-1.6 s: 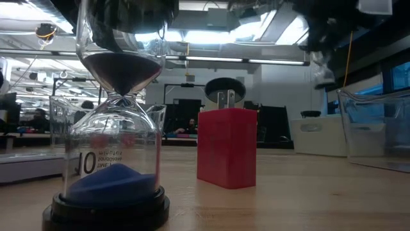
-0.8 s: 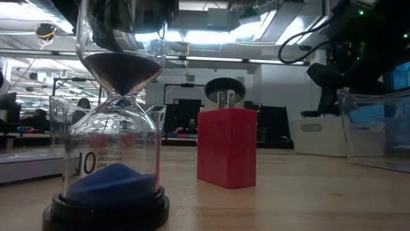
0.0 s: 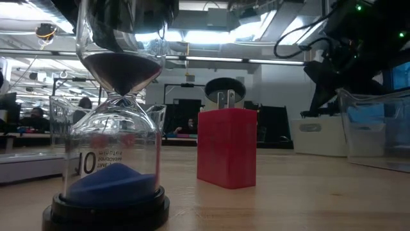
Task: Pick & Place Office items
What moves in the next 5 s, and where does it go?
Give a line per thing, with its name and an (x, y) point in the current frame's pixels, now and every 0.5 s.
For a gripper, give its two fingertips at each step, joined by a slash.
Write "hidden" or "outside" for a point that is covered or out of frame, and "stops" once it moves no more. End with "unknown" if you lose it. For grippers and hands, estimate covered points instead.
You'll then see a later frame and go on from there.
robot's left gripper: (122, 62)/(124, 60) (123, 61)/(125, 59) (77, 35)/(64, 3) outside outside outside outside outside outside outside outside
robot's right gripper: (310, 110)/(328, 115) (298, 73)/(316, 78) (296, 67)/(313, 74) (295, 67)/(313, 74) (292, 85)/(312, 89) (291, 91)/(312, 95) (292, 92)/(312, 95) (293, 93)/(316, 99) (295, 93)/(316, 99) (299, 95)/(320, 102) (294, 92)/(316, 101)

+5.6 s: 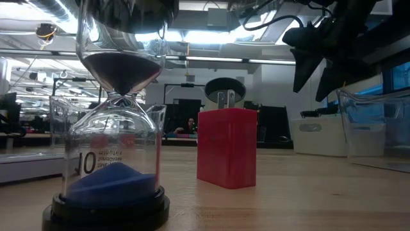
hourglass with red sand: hidden hidden hidden hidden hidden (183, 79) (221, 46) (239, 27) (249, 13) (245, 9) (245, 8)
robot's left gripper: outside outside outside (58, 81)/(55, 69) (130, 111)/(136, 101) (190, 70)/(194, 62) (205, 42)/(209, 35) outside outside outside outside
robot's right gripper: (294, 92)/(316, 101) (294, 92)/(316, 101) (294, 92)/(316, 101) (294, 92)/(316, 101) (294, 92)/(316, 101) (291, 90)/(302, 96) (248, 52)/(264, 69) outside/(227, 10) outside outside outside

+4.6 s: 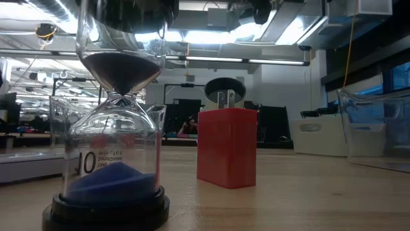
hourglass with red sand: (245, 8) (245, 8) (245, 8) (238, 17) hidden hidden hidden hidden hidden hidden hidden
robot's left gripper: outside outside outside outside outside outside/(174, 4) (159, 5)/(170, 11) (158, 21)/(166, 23) (154, 20)/outside (126, 8)/outside outside
robot's right gripper: outside outside outside (235, 5)/(239, 23) (299, 40)/(310, 44) (310, 47)/(319, 49) (310, 47)/(318, 49) (308, 44)/(316, 47) (283, 36)/(295, 45) (265, 51)/(280, 60) (253, 35)/(270, 52)

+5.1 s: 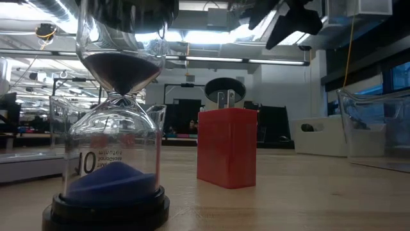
hourglass with blue sand: (115, 110) (115, 110) (115, 110) (113, 110) (103, 110) (115, 105) (180, 80) (223, 92) (230, 105) (229, 117) (228, 124)
red wall charger: (227, 145) (227, 145) (227, 145) (227, 145) (227, 145) (228, 145) (233, 145) stops
robot's left gripper: outside outside outside (177, 26)/outside (182, 25)/outside (168, 19)/outside (204, 31)/(163, 16) (235, 72)/(226, 69) (232, 105)/(227, 101) (229, 109)/(224, 107) (230, 109)/(224, 107)
robot's right gripper: (250, 30)/(268, 49) (246, 20)/(263, 42) (247, 20)/(262, 41) (247, 19)/(262, 41) (246, 19)/(261, 40) (246, 19)/(261, 40) (246, 19)/(261, 40) (250, 23)/(264, 42) (254, 27)/(266, 44) (254, 27)/(266, 44) (251, 29)/(265, 44)

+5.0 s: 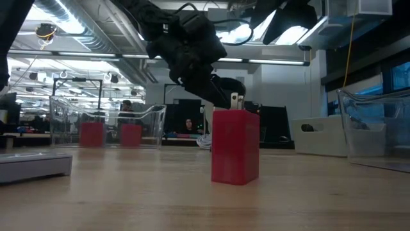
hourglass with blue sand: (228, 124) (223, 116) (225, 119) (225, 124) (225, 126) (225, 126) (225, 126) (225, 126) (225, 126) (226, 125) (226, 121)
robot's left gripper: (230, 109)/(224, 107) (229, 97)/(223, 90) (233, 107)/(228, 101) (233, 108)/(227, 102) (233, 100)/(227, 93) (197, 66)/(195, 57) (163, 30)/(163, 20) (155, 28)/(154, 17) stops
robot's right gripper: (251, 29)/(265, 44) (251, 31)/(265, 44) (252, 31)/(265, 45) (252, 31)/(265, 45) (252, 32)/(265, 45) (249, 37)/(264, 50) (222, 75)/(245, 85) (207, 90)/(233, 98) (205, 110)/(233, 114) (210, 112)/(229, 115) (212, 105)/(228, 108)

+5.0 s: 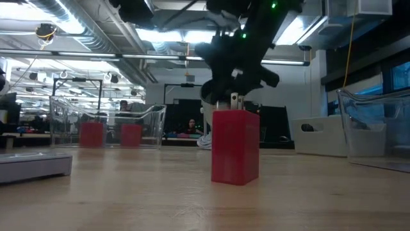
hourglass with blue sand: (226, 121) (270, 81) (314, 68) (338, 103) (334, 114) (334, 117) (334, 122) (334, 127) (334, 131) stops
robot's left gripper: (154, 30)/(153, 19) (153, 30)/(152, 20) (153, 30)/(152, 20) (153, 30)/(152, 20) (153, 30)/(152, 20) (153, 30)/(152, 20) (153, 30)/(152, 20) (153, 30)/(152, 20) (152, 31)/(151, 21) (144, 37)/(142, 26) (145, 33)/(140, 21)
robot's right gripper: (212, 105)/(228, 108) (255, 68)/(269, 72) (299, 60)/(314, 58) (319, 88)/(336, 84) (317, 104)/(333, 100) (316, 104)/(332, 99) (316, 109)/(328, 102) (310, 113)/(324, 107) (300, 111)/(316, 106) (250, 52)/(258, 63) (257, 3)/(252, 25)

